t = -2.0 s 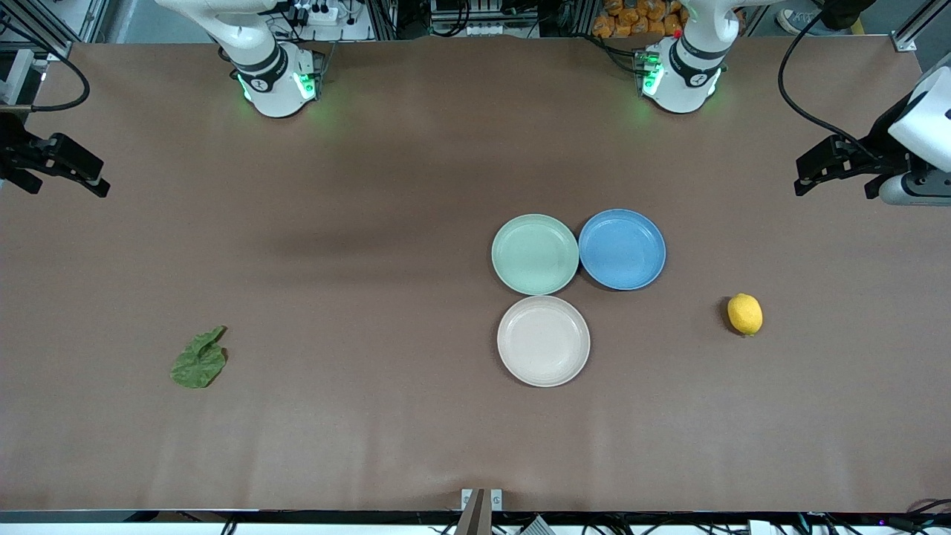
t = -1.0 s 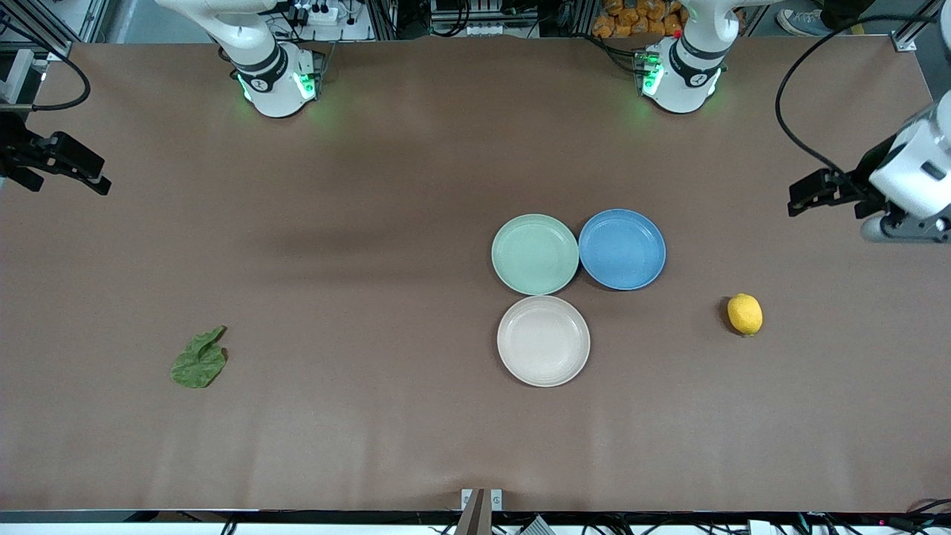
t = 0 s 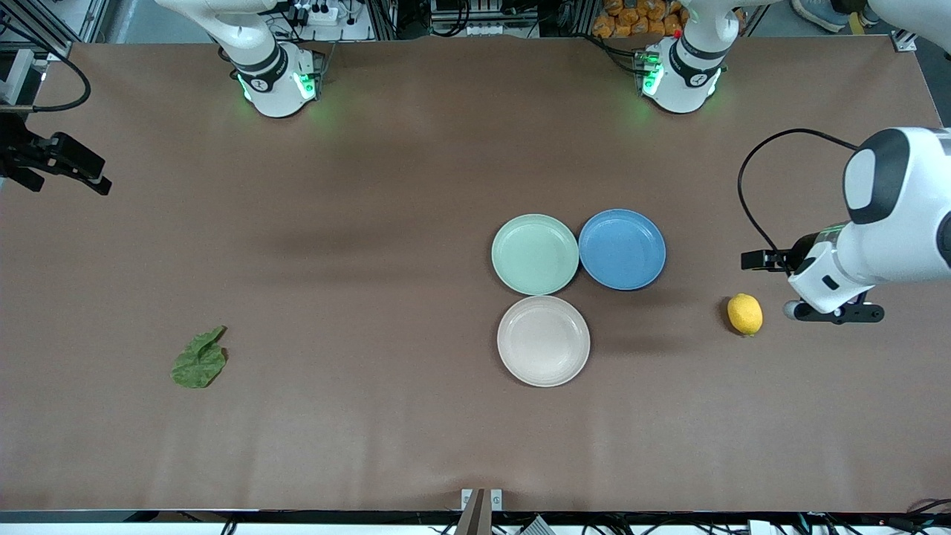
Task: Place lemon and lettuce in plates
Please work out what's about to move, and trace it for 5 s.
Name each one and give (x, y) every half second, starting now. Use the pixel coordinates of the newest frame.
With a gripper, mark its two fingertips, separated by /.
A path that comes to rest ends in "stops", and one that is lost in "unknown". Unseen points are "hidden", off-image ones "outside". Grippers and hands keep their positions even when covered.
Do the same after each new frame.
yellow lemon: (744, 314) (744, 314) (744, 314) (744, 314) (744, 317) (744, 320) (748, 338) (725, 350) (647, 348) (581, 341) (562, 336)
green lettuce leaf: (201, 360) (201, 360) (201, 360) (201, 360) (201, 360) (200, 361) (199, 366) (192, 373) (191, 369) (220, 358) (257, 349)
robot's left gripper: (745, 265)/(795, 266) (727, 277)/(773, 278) (740, 288)/(784, 289) (737, 304)/(778, 304) (727, 311)/(765, 311) (725, 313)/(754, 313) (730, 330)/(757, 330) (708, 351)/(734, 348) (621, 347)/(646, 341) (560, 339)/(585, 334) (541, 334)/(566, 328)
robot's right gripper: (45, 187)/(107, 190) (50, 190)/(111, 193) (80, 243)/(133, 250) (135, 301)/(179, 307) (156, 329)/(194, 333) (175, 340)/(207, 344) (185, 346)/(199, 347) (185, 352)/(186, 353) (174, 346)/(176, 346) (207, 336)/(208, 335) (248, 323)/(250, 323)

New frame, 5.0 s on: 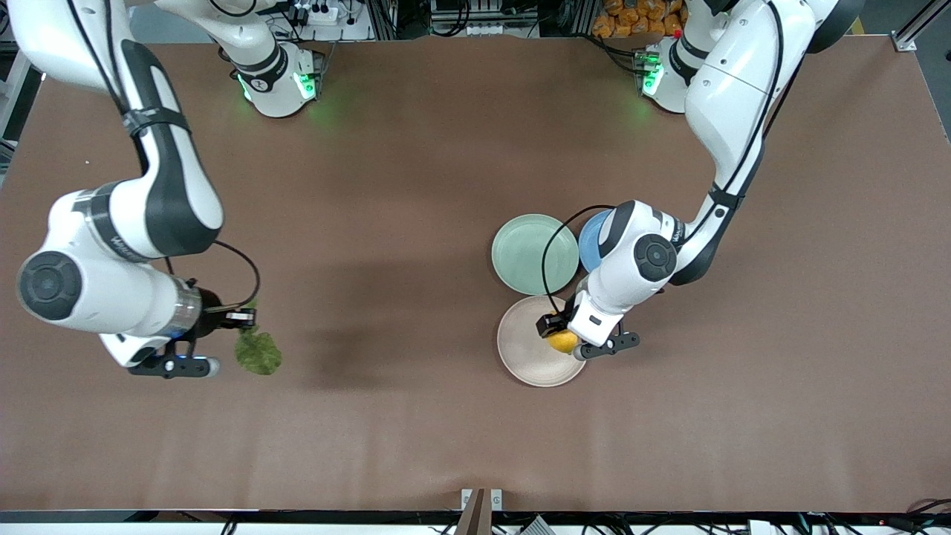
yellow lemon: (562, 336) (530, 333) (526, 325) stops
green lettuce leaf: (257, 349) (364, 330) (444, 308) (511, 285) (529, 266) (527, 259) stops
robot's left gripper: (541, 334)/(566, 328) (542, 342)/(578, 332) (601, 369)/(636, 355) (657, 355)/(696, 337) (710, 321)/(747, 299) (722, 292)/(758, 269) (727, 264)/(764, 242) (769, 268)/(818, 257) (790, 234)/(847, 225) (784, 208)/(845, 204) (797, 201)/(859, 196)
robot's right gripper: (248, 323)/(250, 323) (352, 302)/(354, 303) (443, 278)/(444, 279) (511, 258)/(512, 258) (535, 237)/(536, 237) (527, 228)/(542, 232) (499, 241)/(538, 252) (373, 260)/(423, 271) (222, 299)/(276, 307) (84, 292)/(145, 296) (6, 257)/(71, 264)

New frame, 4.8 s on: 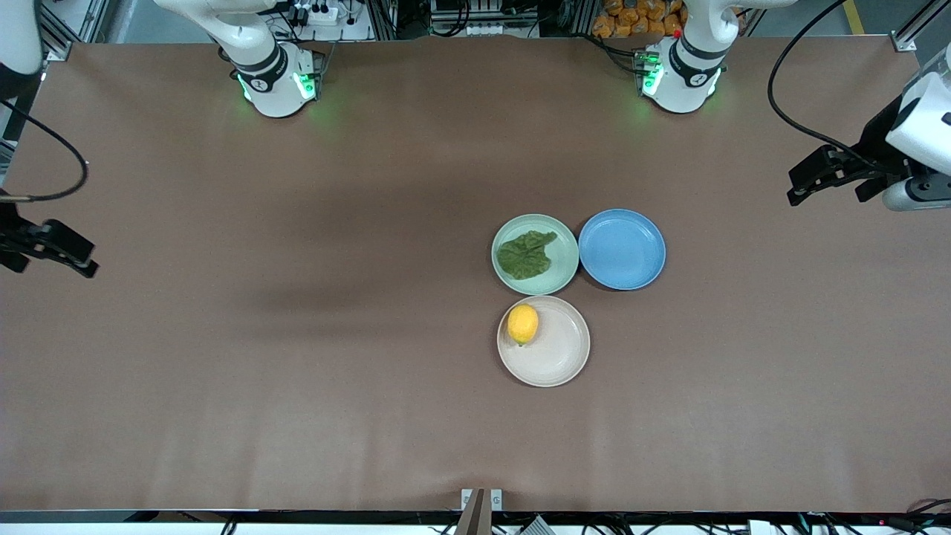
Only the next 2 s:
robot's left gripper: (793, 201)/(854, 197) (798, 200)/(860, 195) (802, 197)/(864, 192) (807, 189)/(870, 184) (806, 188)/(868, 183)
robot's right gripper: (27, 267)/(91, 272) outside/(54, 252) outside/(54, 225) outside/(58, 212) outside/(61, 205)

